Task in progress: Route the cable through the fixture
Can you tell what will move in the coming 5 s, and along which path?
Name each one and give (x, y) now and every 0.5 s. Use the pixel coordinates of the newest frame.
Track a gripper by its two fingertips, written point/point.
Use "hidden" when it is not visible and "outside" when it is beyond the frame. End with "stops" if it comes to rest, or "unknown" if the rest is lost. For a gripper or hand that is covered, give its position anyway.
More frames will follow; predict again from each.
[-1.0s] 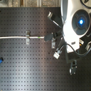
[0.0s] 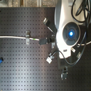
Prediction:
white cable with colored markers: (46, 40) (46, 40) (46, 39) (45, 39) (45, 39) (45, 39) (46, 38) (46, 37) (46, 36) stops
robot's right gripper: (59, 40)/(59, 39) (56, 40)/(56, 39) (54, 39)/(54, 38) (52, 39)/(52, 38) (52, 41)/(52, 40) (49, 41)/(49, 40) (49, 40)/(49, 39) (49, 39)/(49, 39) (48, 39)/(49, 39) (47, 39)/(47, 38) (47, 38)/(47, 38)

